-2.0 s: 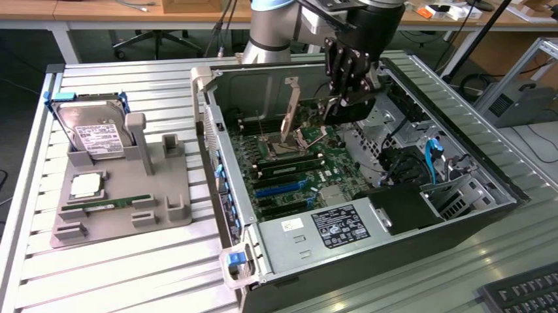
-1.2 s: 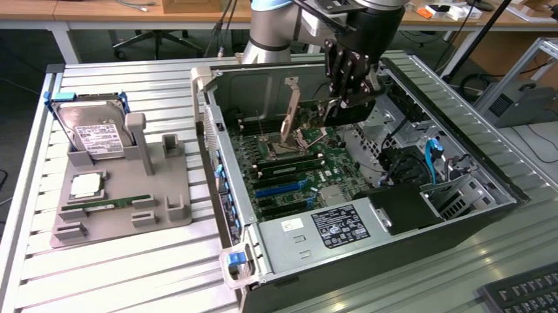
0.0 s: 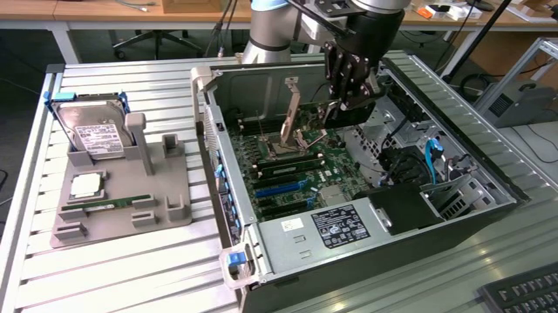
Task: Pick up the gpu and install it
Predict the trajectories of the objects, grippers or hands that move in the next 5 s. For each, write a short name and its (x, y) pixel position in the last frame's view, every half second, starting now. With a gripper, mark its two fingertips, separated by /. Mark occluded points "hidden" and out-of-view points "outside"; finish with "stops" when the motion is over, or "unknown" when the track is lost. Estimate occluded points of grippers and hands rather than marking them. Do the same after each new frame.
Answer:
graphics card with metal bracket: (328, 114) (327, 115) (326, 116) (325, 117) (324, 118) (323, 119) (323, 120) (322, 121) (321, 123) stops
gripper: (333, 108)/(338, 115) (333, 109)/(337, 116) (331, 110)/(336, 117) (329, 112)/(334, 118) (329, 112)/(333, 119) (328, 113)/(333, 120) (328, 113)/(333, 120) (328, 114)/(332, 121) (326, 117)/(331, 124) (325, 119)/(329, 126) (324, 120)/(328, 127)

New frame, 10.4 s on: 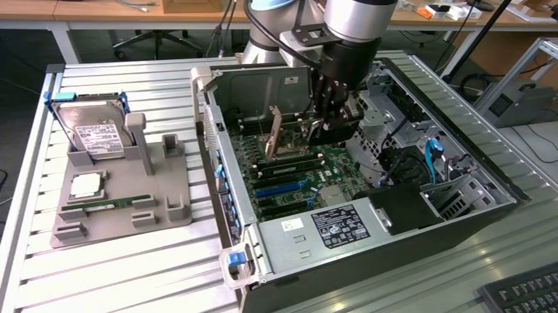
graphics card with metal bracket: (312, 132) (310, 134) (309, 136) (307, 137) (306, 139) (305, 140) (304, 141) (304, 142) (303, 144) stops
gripper: (317, 126)/(321, 134) (316, 127)/(320, 134) (312, 130)/(317, 137) (311, 132)/(315, 139) (311, 133)/(315, 141) (310, 135)/(314, 142) (309, 136)/(314, 143) (309, 138)/(313, 145) (308, 139)/(312, 146) stops

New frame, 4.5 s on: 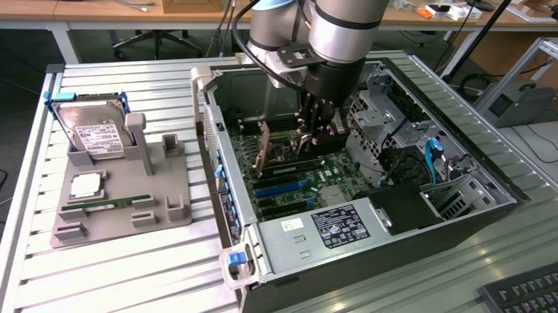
graphics card with metal bracket: (302, 145) (300, 146) (299, 148) (298, 149) (298, 150) (296, 151) (296, 152) stops
gripper: (307, 140)/(311, 147) (305, 141)/(309, 149) (304, 143)/(308, 150) (303, 144)/(307, 151) (302, 145)/(306, 153) (301, 147)/(305, 154) (300, 148)/(304, 155) stops

